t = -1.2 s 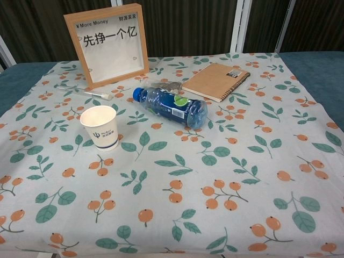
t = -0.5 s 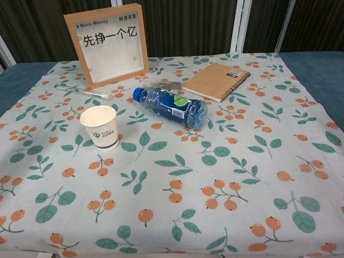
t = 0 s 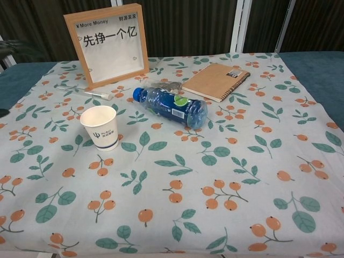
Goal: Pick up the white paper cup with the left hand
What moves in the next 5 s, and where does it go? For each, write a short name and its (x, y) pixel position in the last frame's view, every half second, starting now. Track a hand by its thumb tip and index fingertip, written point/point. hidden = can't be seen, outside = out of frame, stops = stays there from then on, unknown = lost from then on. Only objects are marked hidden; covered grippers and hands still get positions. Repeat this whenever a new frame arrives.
white paper cup: (102, 128) (102, 128) (102, 128) (101, 128) (105, 125) (116, 118) (119, 125) (115, 138) stops
five-fingered robot hand: (8, 112)/(41, 55) (81, 130)/(118, 87) (101, 135)/(135, 101) (96, 135)/(123, 112) (100, 131)/(120, 116) (110, 124)/(127, 107) (112, 133)/(124, 112) (103, 149)/(118, 117) (102, 146)/(128, 105) (116, 145)/(149, 106) (120, 150)/(147, 121)

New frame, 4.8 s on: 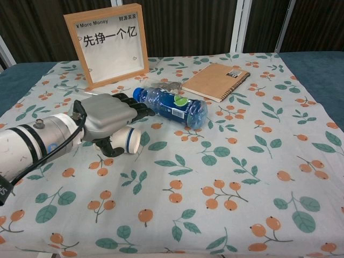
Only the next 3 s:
white paper cup: (116, 137) (113, 135) (126, 126) (130, 121) (117, 132) (112, 138) (112, 138)
five-fingered robot hand: (123, 150)/(154, 114) (116, 150)/(137, 131) (131, 140)/(147, 118) (135, 123)/(144, 100) (123, 130)/(127, 105) (95, 114)/(101, 71) (6, 123)/(28, 67)

